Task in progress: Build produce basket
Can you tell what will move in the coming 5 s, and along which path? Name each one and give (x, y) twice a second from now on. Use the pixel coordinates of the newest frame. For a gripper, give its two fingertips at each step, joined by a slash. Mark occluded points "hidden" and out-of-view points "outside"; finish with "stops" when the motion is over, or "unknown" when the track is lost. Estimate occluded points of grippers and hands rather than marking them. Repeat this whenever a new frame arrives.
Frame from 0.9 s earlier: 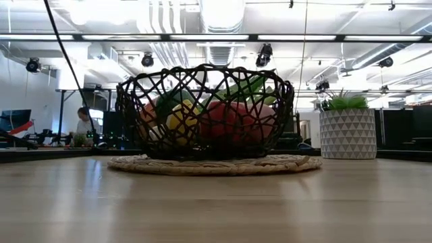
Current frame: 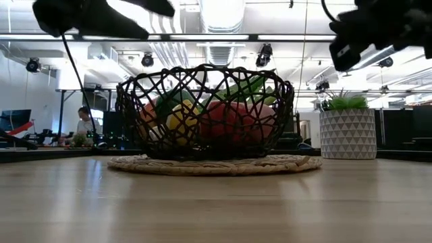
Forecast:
robot's left gripper: (148, 31)/(172, 10) (137, 65)/(151, 57) (128, 68)/(130, 63) (116, 74)/(116, 74) (113, 68)/(113, 68) (113, 66)/(113, 66) (114, 67)/(114, 67) (113, 70)/(113, 70) (108, 68)/(108, 68) (110, 83)/(110, 83) (110, 90)/(110, 90)
robot's right gripper: (345, 2)/(339, 8) (343, 45)/(343, 45) (343, 39)/(343, 39) (345, 61)/(345, 61) (343, 54)/(343, 54) (337, 59)/(337, 59) (349, 54)/(349, 55) (355, 51)/(355, 51) (355, 51)/(355, 51) (354, 55)/(354, 56) (354, 55)/(353, 55)

